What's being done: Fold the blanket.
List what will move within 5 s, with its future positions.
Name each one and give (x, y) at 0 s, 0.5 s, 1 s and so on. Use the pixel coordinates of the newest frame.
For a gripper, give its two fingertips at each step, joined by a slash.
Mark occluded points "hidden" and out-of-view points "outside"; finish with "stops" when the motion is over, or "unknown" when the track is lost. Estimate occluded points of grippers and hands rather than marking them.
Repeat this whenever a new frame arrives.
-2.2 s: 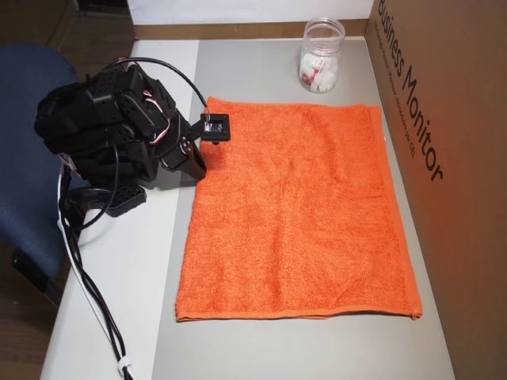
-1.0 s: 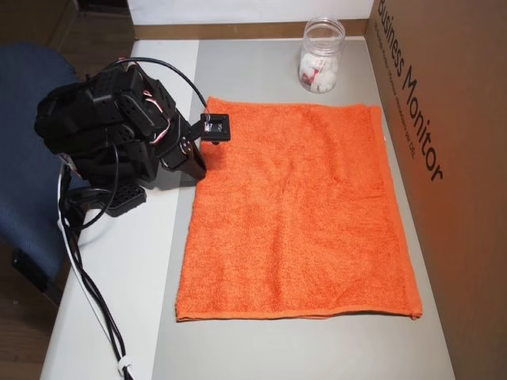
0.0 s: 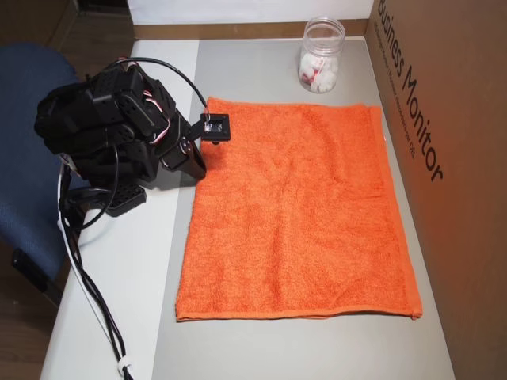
black robot gripper: (201, 179)/(204, 175) (203, 166)/(206, 162) (204, 153)/(207, 149) (203, 145)/(207, 141) (198, 152)/(203, 147) (206, 146)/(211, 139) (190, 171)/(202, 160) (153, 237)/(178, 222) (142, 301)/(169, 295) (155, 307)/(184, 304) (164, 304)/(192, 301)

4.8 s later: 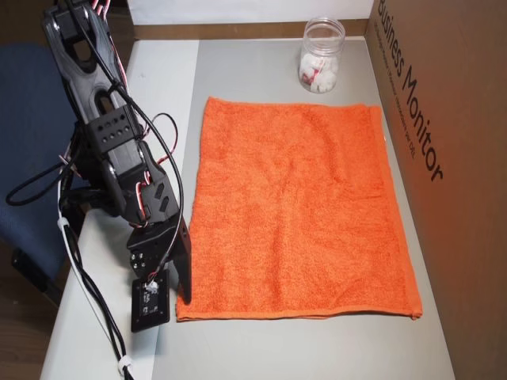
orange towel: (295, 215) (295, 215) (295, 214) (296, 214) (298, 213) (310, 210) (327, 206) (334, 191) (337, 174) stops
black robot gripper: (160, 305)/(188, 303) (170, 303)/(198, 297) (173, 301)/(201, 295) (180, 297)/(203, 291) (191, 286)/(212, 282) (234, 248)/(248, 244) (292, 196)/(298, 186) (340, 132)/(342, 122) (354, 76)/(353, 65) (354, 73)/(353, 65) (355, 85)/(353, 79)

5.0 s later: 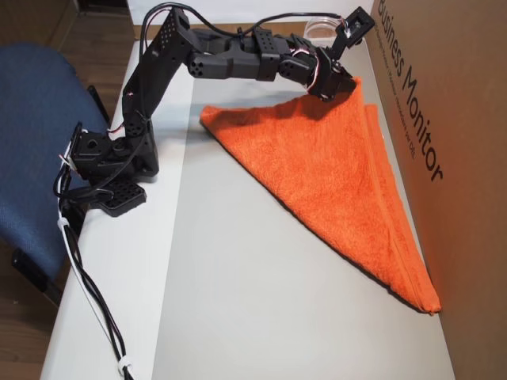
black robot gripper: (355, 85)/(353, 79) (352, 95)/(352, 89) (348, 100)/(356, 93) (334, 89)/(352, 81) (311, 62)/(331, 57) (284, 51)/(305, 49) (254, 63)/(274, 64) (223, 74)/(244, 79) (204, 89)/(225, 94) (201, 107)/(226, 109) (199, 119)/(225, 114)

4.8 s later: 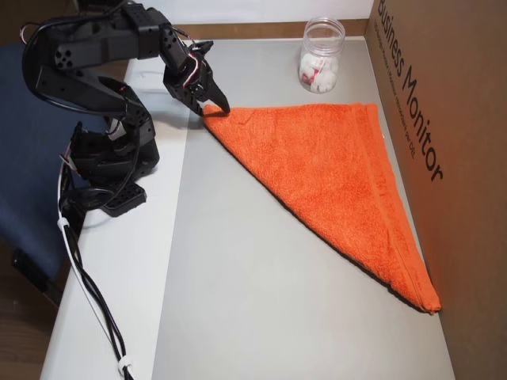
orange towel: (335, 181) (335, 181) (335, 181) (335, 181) (335, 181) (336, 181) (338, 183) (344, 189) (349, 196) (355, 197) (361, 198)
black robot gripper: (203, 116)/(229, 112) (193, 125)/(220, 117) (203, 127)/(229, 113) (204, 127)/(228, 115) (206, 125)/(229, 115) (212, 120)/(230, 112) (219, 115)/(228, 110) (238, 106)/(245, 101) (257, 97)/(261, 92) (297, 94)/(299, 88) (336, 91)/(337, 85)

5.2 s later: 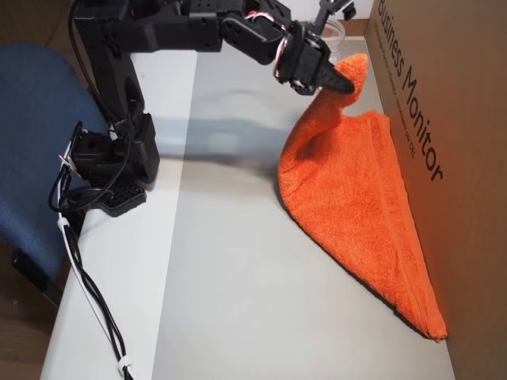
orange towel: (363, 199) (369, 213) (374, 226) (373, 228) (370, 227) (368, 232) (368, 235) stops
black robot gripper: (352, 90)/(352, 83) (397, 124)/(396, 116) (423, 198)/(420, 185) (421, 246)/(420, 233) (414, 286)/(415, 273) (402, 318)/(406, 303) (398, 330)/(404, 314) (403, 323)/(409, 304) (415, 304)/(417, 281) (420, 272)/(419, 249) (410, 241)/(408, 222)

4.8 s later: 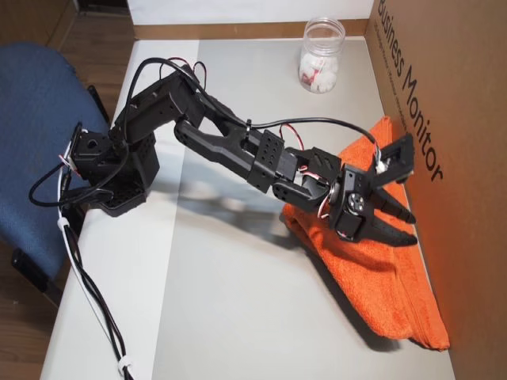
orange towel: (369, 237) (369, 237) (365, 234) (352, 230) (339, 227) stops
black robot gripper: (417, 241)/(415, 222) (400, 240)/(398, 222) (382, 235)/(380, 218) (362, 226)/(360, 210) (347, 222)/(346, 207) (358, 192)/(356, 178) (359, 159)/(357, 146) (323, 129)/(325, 122) (279, 126)/(281, 121) (248, 143)/(250, 138) (233, 164)/(235, 159)

